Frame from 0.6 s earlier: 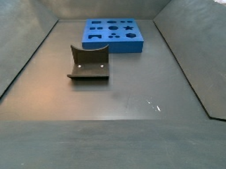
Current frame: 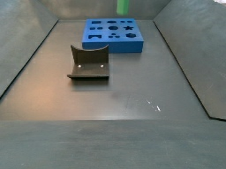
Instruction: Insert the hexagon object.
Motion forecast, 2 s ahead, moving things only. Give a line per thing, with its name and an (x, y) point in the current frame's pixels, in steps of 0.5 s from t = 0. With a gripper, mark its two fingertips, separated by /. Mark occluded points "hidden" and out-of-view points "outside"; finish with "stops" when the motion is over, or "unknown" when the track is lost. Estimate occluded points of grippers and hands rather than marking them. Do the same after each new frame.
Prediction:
green hexagonal peg: (123, 0) (130, 16) (131, 20) (133, 23) (134, 29)
robot gripper: outside (124, 12)/(137, 13) (125, 16)/(138, 17) (127, 19)/(140, 20) (128, 25)/(141, 26)

